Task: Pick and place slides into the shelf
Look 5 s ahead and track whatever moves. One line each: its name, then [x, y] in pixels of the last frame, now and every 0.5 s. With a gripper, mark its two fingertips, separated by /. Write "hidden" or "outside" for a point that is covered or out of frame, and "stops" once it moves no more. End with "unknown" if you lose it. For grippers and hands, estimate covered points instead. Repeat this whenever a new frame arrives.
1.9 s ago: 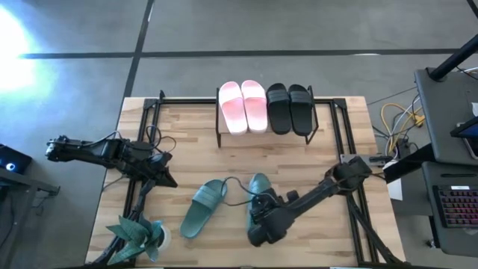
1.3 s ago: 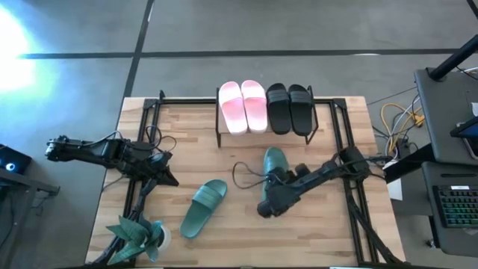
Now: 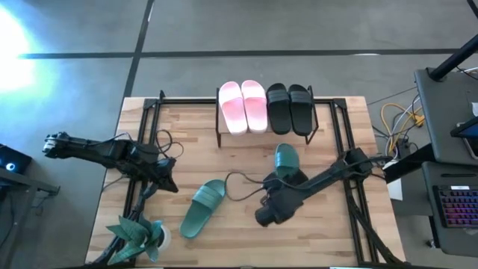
teal slide: [204, 208] [204, 208] [213, 203] [240, 191] [243, 189] [243, 189] [245, 191] stops
robot's left gripper: [178, 192]/[178, 192] [192, 201]/[192, 201] [211, 203]/[211, 203] [244, 188]/[244, 188] [212, 191]/[212, 191] [218, 191]/[218, 191] [229, 201]/[229, 201] [222, 201]/[222, 201] [231, 209]/[231, 209] [244, 208]/[244, 208] [219, 205]/[219, 205]
robot's right gripper: [279, 182]/[285, 177] [271, 192]/[272, 192] [274, 198]/[274, 198] [272, 195]/[272, 195] [253, 223]/[254, 223] [244, 220]/[244, 220] [252, 218]/[252, 218] [244, 227]/[244, 227] [247, 225]/[247, 225] [247, 227]/[247, 227] [251, 230]/[251, 230]

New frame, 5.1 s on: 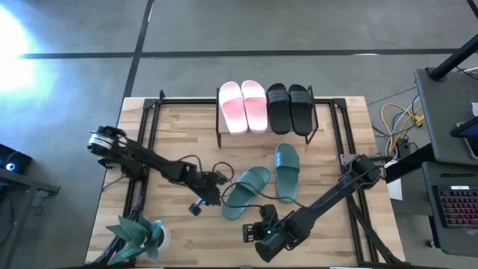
teal slide: [287, 173] [287, 173] [287, 173] [287, 173] [287, 173] [287, 173] [287, 173] [287, 164] [285, 140] stops
teal slide: [246, 193] [253, 187] [253, 187] [255, 170] [255, 153] [254, 148] [254, 147] [254, 147] [254, 147] [254, 147] [253, 142]
robot's left gripper: [222, 206]/[222, 206] [245, 206]/[245, 206] [215, 202]/[215, 202] [201, 186]/[201, 186] stops
robot's right gripper: [251, 230]/[252, 230] [251, 229]/[252, 229] [265, 228]/[265, 228] [255, 208]/[256, 208] [255, 181]/[255, 181] [254, 190]/[255, 190] [287, 216]/[287, 216] [289, 197]/[289, 197] [283, 164]/[283, 164] [263, 183]/[263, 183] [256, 170]/[256, 170]

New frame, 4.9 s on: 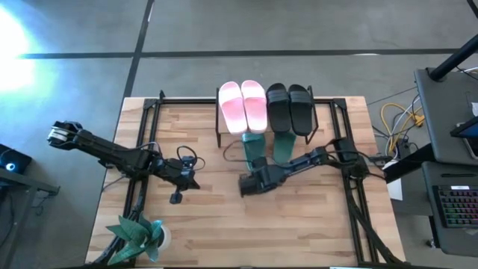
teal slide: [254, 146] [252, 126] stops
robot's right gripper: [258, 175]/[258, 175] [256, 153]/[256, 153] [253, 166]/[253, 166] [283, 181]/[283, 181] [286, 176]/[287, 176] [299, 161]/[299, 161] [290, 147]/[290, 147] [289, 151]/[289, 151] [293, 161]/[293, 161] [293, 157]/[293, 157] [282, 145]/[282, 145]

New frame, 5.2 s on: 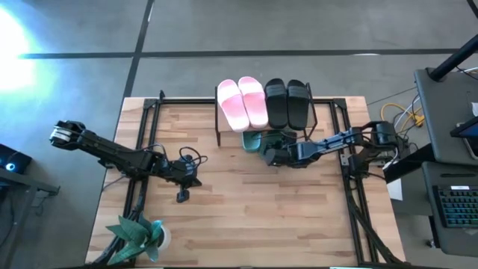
robot's right gripper: [276, 142]/[276, 142] [267, 168]/[267, 168] [262, 155]/[264, 155] [266, 163]/[266, 163] [267, 161]/[267, 161] [266, 159]/[266, 159] [265, 156]/[265, 156] [274, 154]/[274, 154] [276, 147]/[276, 147] [271, 154]/[271, 154] [275, 157]/[275, 157]

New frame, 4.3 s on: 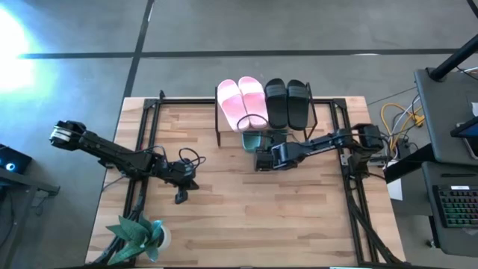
robot's left gripper: [200, 189]/[200, 189] [200, 189]/[200, 189] [200, 189]/[200, 189] [200, 189]/[200, 189] [201, 189]/[201, 189] [201, 189]/[201, 189] [202, 189]/[202, 189] [212, 189]/[212, 189] [209, 183]/[209, 183] [209, 177]/[209, 177] [213, 165]/[213, 165]
robot's right gripper: [271, 150]/[271, 150] [271, 157]/[271, 157] [276, 154]/[276, 154] [274, 156]/[274, 156] [278, 164]/[278, 164] [278, 153]/[278, 153] [269, 154]/[269, 154] [264, 166]/[264, 166] [242, 180]/[242, 180] [217, 182]/[217, 182] [290, 152]/[290, 152]

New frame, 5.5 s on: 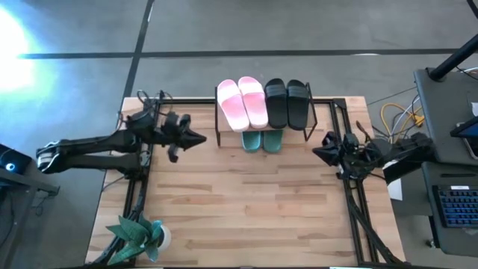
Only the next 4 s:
robot's left gripper: [206, 137]/[206, 137] [195, 143]/[195, 143] [194, 147]/[194, 147] [195, 146]/[195, 146] [196, 147]/[196, 147] [197, 147]/[197, 147] [198, 148]/[198, 148] [199, 150]/[199, 150] [201, 153]/[201, 153]
robot's right gripper: [311, 150]/[311, 150] [311, 154]/[311, 154] [311, 157]/[311, 157] [305, 161]/[305, 161] stops

